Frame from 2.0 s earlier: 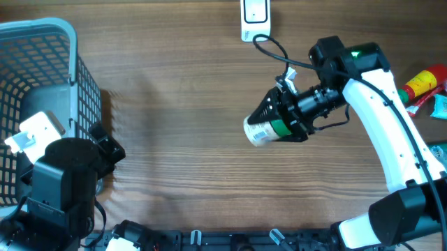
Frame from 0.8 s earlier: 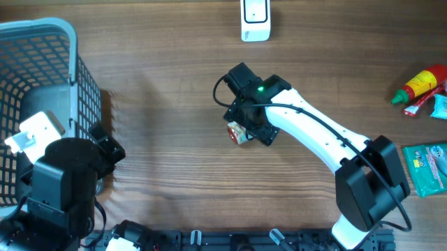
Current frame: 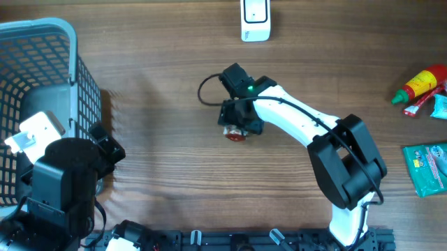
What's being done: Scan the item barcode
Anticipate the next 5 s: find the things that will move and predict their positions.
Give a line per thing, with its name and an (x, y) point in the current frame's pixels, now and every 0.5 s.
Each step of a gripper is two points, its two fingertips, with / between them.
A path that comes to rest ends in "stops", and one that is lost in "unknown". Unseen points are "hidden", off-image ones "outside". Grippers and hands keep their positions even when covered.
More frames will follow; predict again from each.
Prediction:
small jar with green lid: (235, 126) (244, 122) (240, 130) (244, 124) (254, 124) (261, 125) (255, 125) (257, 128) (260, 118) (284, 87) (295, 69)
robot's right gripper: (224, 124)/(249, 129) (237, 104)/(271, 106) (230, 113)/(261, 130) (227, 119)/(254, 136) (243, 126)/(275, 132) (253, 92)/(268, 123) (238, 95)/(265, 116) (241, 117)/(272, 119) (247, 111)/(267, 111) (296, 61)/(314, 73) (298, 49)/(315, 62)

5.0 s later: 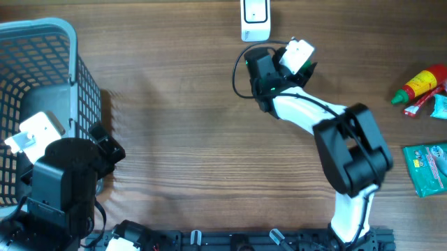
small jar with green lid: (296, 68) (293, 73) (290, 78) (289, 82) (287, 93) (286, 98) stops
robot's right gripper: (297, 51)/(314, 63) (264, 58)/(296, 66) (287, 60)/(318, 74) (278, 72)/(304, 83) (283, 84)/(293, 106) (265, 54)/(276, 86) (284, 74)/(311, 100) (306, 95)/(343, 118) (295, 75)/(330, 91) (278, 82)/(312, 80) (272, 102)/(297, 99)

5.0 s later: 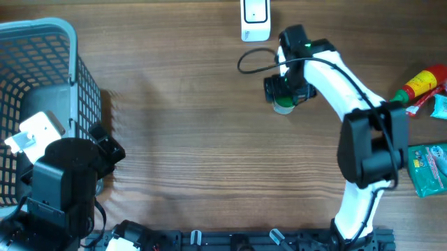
small jar with green lid: (286, 98) (280, 101) (274, 103) (271, 105) (271, 105) (271, 105) (271, 105) (277, 109) (275, 110) (272, 111) (276, 116)
robot's right gripper: (270, 100)/(297, 97) (266, 98)/(289, 120) (275, 56)/(300, 82) (266, 61)/(299, 72) (274, 70)/(310, 70) (260, 99)/(284, 81) (260, 111)/(278, 95) (262, 102)/(291, 99) (261, 82)/(294, 81) (256, 115)/(284, 102) (264, 122)/(284, 119)

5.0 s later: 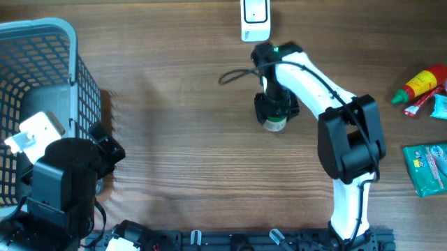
small jar with green lid: (276, 116) (251, 105) (235, 98) hidden hidden hidden (412, 127) (409, 122) (407, 116) stops
robot's right gripper: (264, 122)/(284, 119) (217, 111)/(235, 125) (230, 68)/(248, 76) outside (244, 0)/(264, 4) (366, 51)/(388, 65) (401, 119)/(413, 138) (431, 59)/outside outside (430, 107)/outside (368, 144)/(415, 128)

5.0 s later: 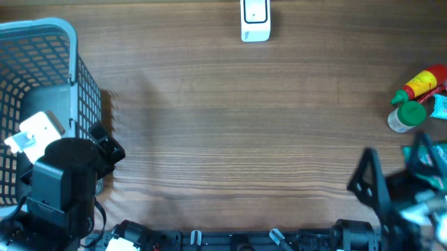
robot's left gripper: (55, 152)/(101, 125) (55, 152)/(101, 125) (55, 152)/(101, 125) (51, 144)/(95, 114) (107, 123)/(147, 132) (116, 138)/(149, 131) (115, 137)/(150, 131) (115, 137)/(150, 131) (115, 137)/(150, 131) (115, 137)/(150, 131) (110, 138)/(145, 131)
robot's right gripper: (368, 144)/(415, 128) (326, 124)/(356, 122) (320, 128)/(352, 128) (320, 128)/(352, 128) (320, 128)/(352, 128) (320, 128)/(352, 128) (320, 128)/(352, 128) (320, 128)/(352, 128) (317, 130)/(356, 126) stops

